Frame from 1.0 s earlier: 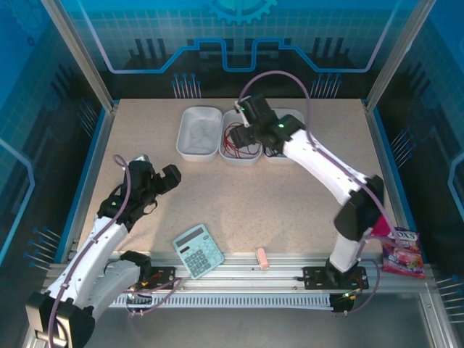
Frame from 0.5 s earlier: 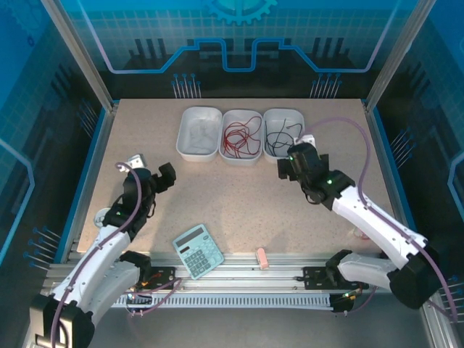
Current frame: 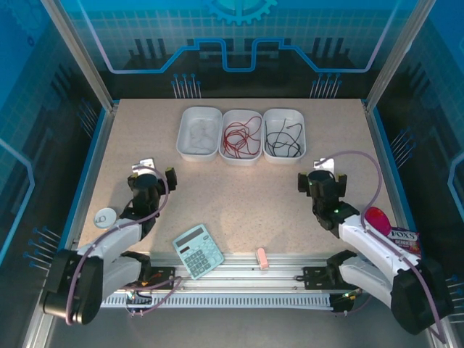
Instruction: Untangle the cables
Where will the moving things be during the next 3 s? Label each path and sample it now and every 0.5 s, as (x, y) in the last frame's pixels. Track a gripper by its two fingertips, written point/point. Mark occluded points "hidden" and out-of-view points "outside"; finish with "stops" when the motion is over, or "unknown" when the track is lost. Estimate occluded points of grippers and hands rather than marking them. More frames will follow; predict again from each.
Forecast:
robot's left gripper: (141, 174)/(167, 169) (145, 165)/(170, 163) (153, 161)/(176, 161) stops
robot's right gripper: (308, 174)/(336, 175) (322, 168)/(349, 173) (316, 167)/(342, 170) (310, 163)/(336, 164) (298, 160)/(321, 156) stops

